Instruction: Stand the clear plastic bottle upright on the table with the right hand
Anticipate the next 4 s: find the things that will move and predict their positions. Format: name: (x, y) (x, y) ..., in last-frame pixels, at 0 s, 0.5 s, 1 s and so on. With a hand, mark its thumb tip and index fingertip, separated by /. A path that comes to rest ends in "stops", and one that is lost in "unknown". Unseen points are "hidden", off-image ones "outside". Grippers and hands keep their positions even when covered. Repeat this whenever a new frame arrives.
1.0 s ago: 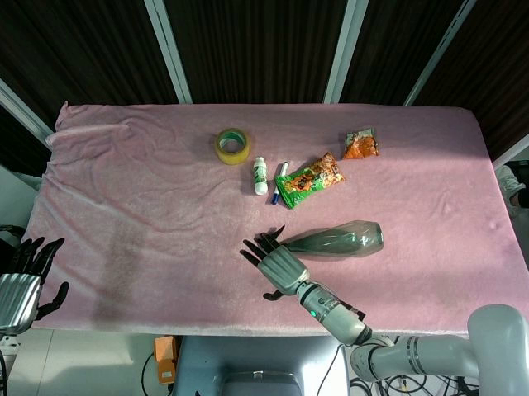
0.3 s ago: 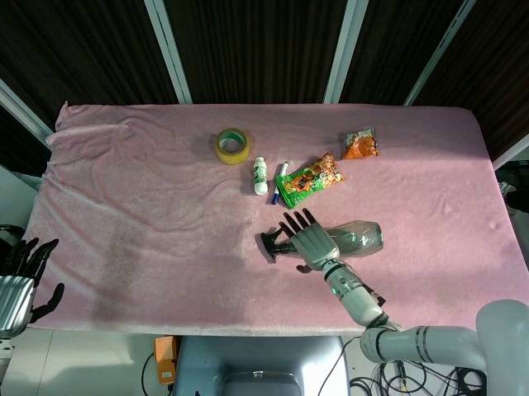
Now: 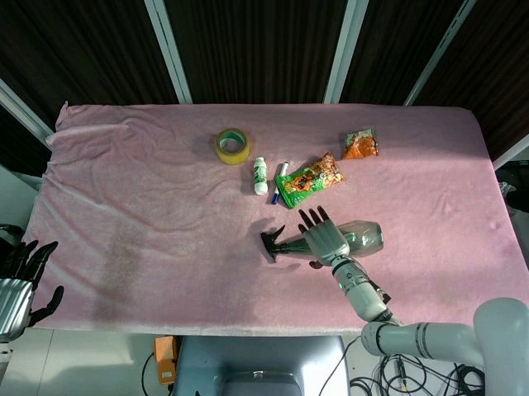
clear plastic spray bottle: (332, 241) (333, 246) (320, 234) (312, 224) (319, 226) (315, 227) (314, 224) (310, 226) (310, 227)
right robot hand: (310, 263)/(299, 224) (300, 257)/(297, 228) (288, 242)/(295, 220) (305, 221)/(321, 196) (316, 220)/(331, 196) (312, 227)/(325, 202) (311, 231)/(324, 197) (312, 238)/(325, 193) (314, 242)/(329, 193)

